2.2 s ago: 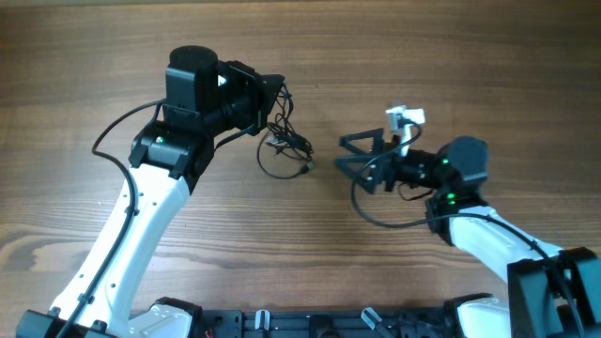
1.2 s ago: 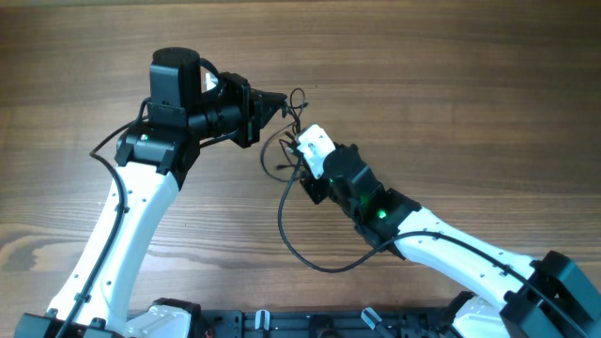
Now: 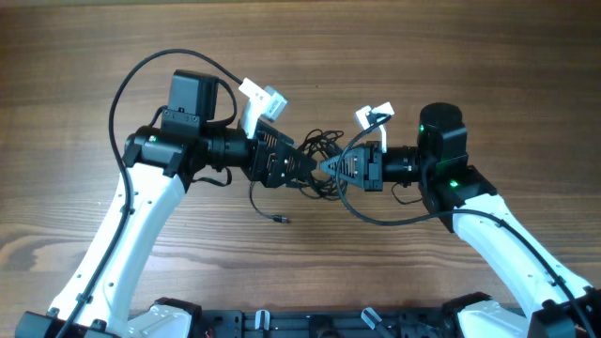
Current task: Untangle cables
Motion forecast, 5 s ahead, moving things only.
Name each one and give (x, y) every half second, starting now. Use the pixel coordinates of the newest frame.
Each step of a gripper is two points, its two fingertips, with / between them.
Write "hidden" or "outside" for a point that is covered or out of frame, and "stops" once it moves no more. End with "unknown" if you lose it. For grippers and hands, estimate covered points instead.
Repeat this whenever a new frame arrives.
thick black cable: (320, 165) (319, 170) (322, 168) (321, 167) (286, 142) (278, 141) (284, 144) (291, 145) (300, 147) (317, 154) (342, 170)
long thin black cable: (302, 177) (304, 178) (306, 178) (306, 178) (274, 182) (255, 198) (255, 203) (258, 204) (263, 205) (273, 207) (287, 213)
thin black cable: (323, 161) (323, 167) (325, 166) (324, 165) (286, 138) (276, 135) (282, 140) (290, 146) (299, 151) (314, 158) (335, 172)
robot's left gripper: (293, 143)/(313, 163) (302, 152)/(312, 160) (314, 156)/(322, 163) (320, 161)/(321, 162) (266, 135)/(266, 135) (258, 132)/(258, 132) (274, 135)/(275, 135) (290, 140)/(290, 140) (301, 145)/(301, 145) (306, 147)/(306, 147) (349, 178)/(349, 178)
robot's right gripper: (322, 166)/(322, 165) (321, 174)/(321, 174) (321, 175)/(321, 175) (321, 171)/(321, 170) (314, 157)/(326, 156) (285, 155)/(316, 160) (287, 155)/(297, 157) (357, 131)/(368, 140) (323, 143)/(339, 143) (379, 109)/(401, 126) (346, 152)/(354, 131)

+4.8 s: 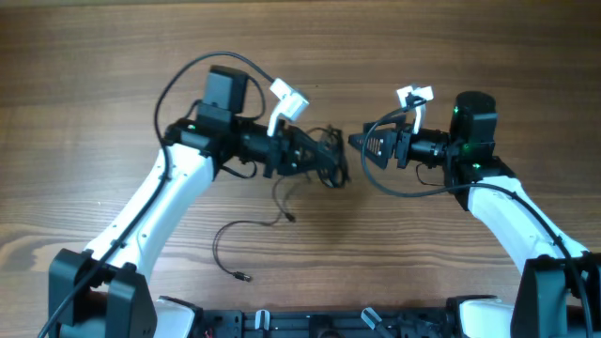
thick black cable: (328, 158) (343, 174) (356, 155) (366, 140) (358, 142) (348, 144) (337, 144) (326, 140) (318, 139) (321, 151) (324, 164)
long thin black cable: (279, 208) (288, 214) (305, 206) (318, 200) (311, 202) (303, 204) (293, 203) (279, 200) (269, 198) (275, 202) (279, 206)
thin black cable: (323, 161) (337, 175) (349, 160) (359, 147) (349, 151) (338, 155) (325, 156) (310, 150) (300, 147) (308, 157) (315, 165)
robot's left gripper: (334, 162)/(334, 162) (350, 177)/(350, 177) (349, 167)/(348, 176) (338, 130)/(369, 121) (350, 133)/(366, 125) (323, 119)/(323, 119) (347, 126)/(348, 126) (326, 110)/(326, 110) (310, 105)/(312, 104) (310, 109)/(336, 98) (288, 115)/(319, 97)
robot's right gripper: (350, 141)/(363, 127) (348, 166)/(348, 135) (353, 130)/(353, 130) (373, 128)/(373, 129) (367, 131)/(368, 131) (366, 141)/(377, 151) (357, 144)/(361, 148) (359, 158)/(359, 159) (365, 144)/(386, 155) (353, 136)/(368, 141) (342, 148)/(357, 151)

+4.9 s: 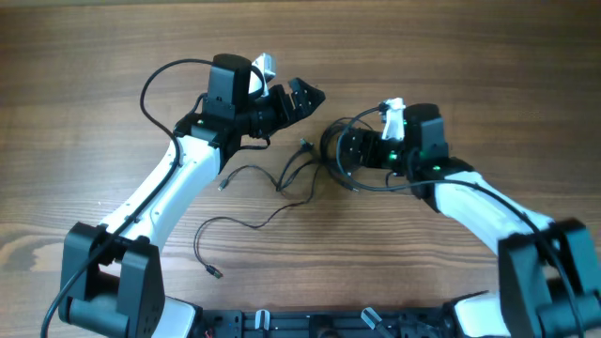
thick black cable: (324, 161) (324, 172) (327, 185) (327, 173) (338, 157) (355, 155) (366, 154) (364, 148) (362, 142) (333, 131) (306, 120)
long thin black cable: (280, 205) (278, 211) (279, 222) (285, 209) (300, 195) (312, 197) (315, 198) (315, 196) (315, 193) (286, 180) (260, 162)
thin black cable: (315, 164) (316, 170) (321, 182) (324, 163) (347, 140) (370, 136) (382, 133) (390, 120) (398, 106) (378, 115) (359, 122)
robot's left gripper: (292, 114)/(322, 97) (275, 120)/(305, 107) (292, 118)/(315, 130) (270, 125)/(295, 134) (294, 143)/(310, 125) (356, 121)/(396, 129) (377, 120)/(404, 128) (396, 125)/(420, 140) (373, 141)/(383, 144) (265, 136)/(272, 135) (278, 143)/(292, 139)
robot's right gripper: (340, 140)/(362, 143) (316, 141)/(316, 140) (326, 171)/(326, 171) (331, 105)/(331, 105) (386, 68)/(386, 68) (414, 80)/(415, 80) (427, 91)/(428, 91) (420, 97)/(420, 97) (462, 36)/(463, 37) outside (387, 77)/(415, 82)

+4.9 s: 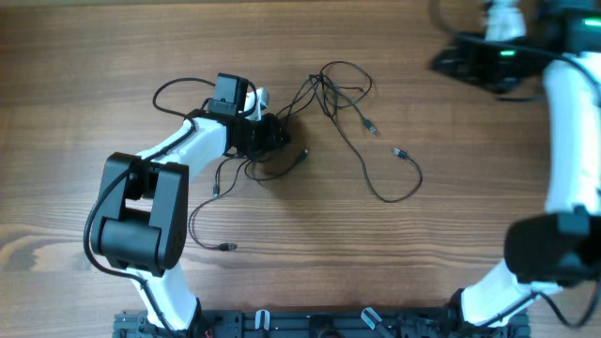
thick black cable: (305, 122) (307, 111) (309, 101) (352, 117) (348, 120) (349, 120) (349, 120) (349, 127) (358, 132) (351, 131) (337, 131)
long thin black cable: (258, 167) (265, 142) (271, 116) (277, 146) (285, 165) stops
thin black cable: (357, 127) (370, 101) (382, 76) (371, 94) (359, 94) (355, 94) (355, 94) (355, 99) (365, 109) (360, 114) (365, 128)
robot's left gripper: (279, 142)/(290, 139) (280, 143)/(290, 140) (206, 146)/(206, 145) (201, 151)/(206, 145) (281, 111)/(297, 105) (353, 135)/(376, 127) (368, 143)/(379, 119) (365, 144)/(366, 141) (325, 128)/(331, 108) (334, 126)/(351, 91) (343, 106)/(343, 100)
robot's right gripper: (427, 67)/(457, 77) (297, 107)/(318, 99) (379, 69)/(379, 69) (438, 72)/(439, 72) (385, 89)/(385, 89) (365, 98)/(365, 98) (365, 97)/(365, 97) (385, 93)/(385, 93) (418, 112)/(419, 112) (366, 120)/(366, 120) (342, 141)/(342, 141)

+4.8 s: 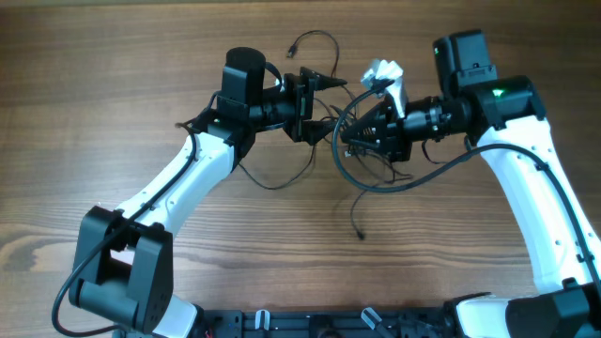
thick black cable: (349, 136) (319, 124) (289, 112) (258, 100) (207, 140) (224, 140) (248, 129) (239, 124) (241, 124) stops
thin black cable: (359, 127) (374, 130) (389, 133) (404, 136) (400, 164) (397, 169) stops
robot's left gripper: (340, 123)/(346, 83) (314, 76)/(314, 76) (315, 63)/(315, 63) (155, 51)/(155, 51) (53, 117)/(53, 117) (209, 92)/(209, 92) (228, 46)/(229, 46) (219, 43)/(219, 43) (220, 45)/(220, 45) (238, 49)/(238, 49) (240, 56)/(240, 56)
robot's right gripper: (344, 136)/(344, 136) (354, 128)/(394, 117) (335, 173)/(339, 172) (480, 156)/(480, 156) (503, 154)/(505, 158) (399, 145)/(424, 161) (325, 158)/(354, 156) (313, 180)/(341, 172) (307, 169)/(339, 162) (300, 149)/(334, 141) (319, 160)/(319, 160)

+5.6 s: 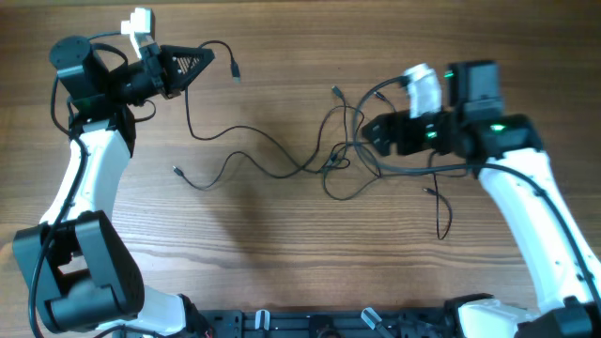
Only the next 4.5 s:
thick black cable: (239, 128) (239, 124) (239, 108) (188, 119) (188, 149) (223, 166) (258, 176) (259, 177) (263, 183) (199, 85)
long thin black cable: (286, 161) (290, 160) (300, 156) (303, 155) stops
thin black cable: (394, 169) (407, 173) (443, 179) (452, 187) (449, 184) (449, 181) stops
robot's left gripper: (213, 56)/(213, 56) (214, 58)/(214, 57) (151, 43)/(151, 43) (4, 84)/(4, 84) (76, 58)/(76, 58) (260, 122)/(260, 122) (250, 178)/(265, 158) (244, 187)/(257, 169) (242, 185)/(242, 185) (202, 87)/(202, 87)
robot's right gripper: (362, 133)/(395, 125) (326, 169)/(345, 186) (444, 159)/(444, 159) (546, 178)/(546, 178) (505, 149)/(543, 185) (484, 136)/(519, 168) (479, 139)/(513, 171) (475, 142)/(508, 174) stops

